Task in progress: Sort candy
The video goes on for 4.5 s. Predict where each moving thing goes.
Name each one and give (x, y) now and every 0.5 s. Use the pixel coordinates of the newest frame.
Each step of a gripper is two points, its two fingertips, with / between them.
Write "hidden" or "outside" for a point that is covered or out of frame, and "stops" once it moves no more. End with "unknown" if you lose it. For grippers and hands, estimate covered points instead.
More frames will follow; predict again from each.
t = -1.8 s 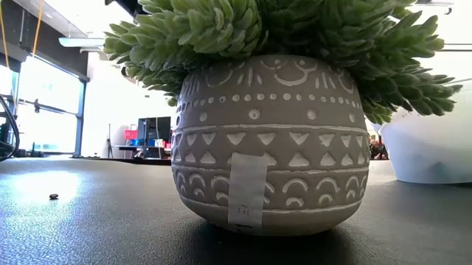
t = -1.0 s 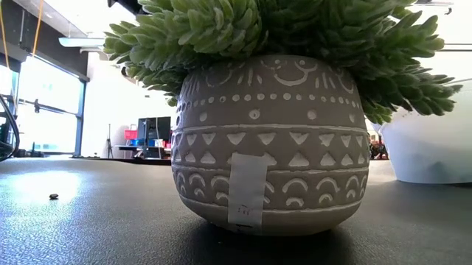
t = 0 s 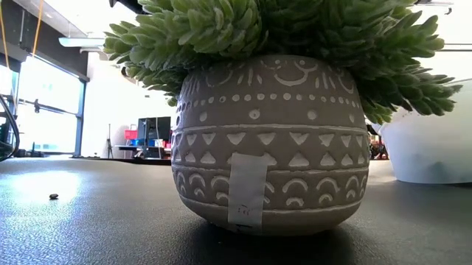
black robot gripper: outside outside outside outside outside outside outside (434, 60)/(448, 54) (436, 60)/(462, 52) (421, 54)/(453, 50)

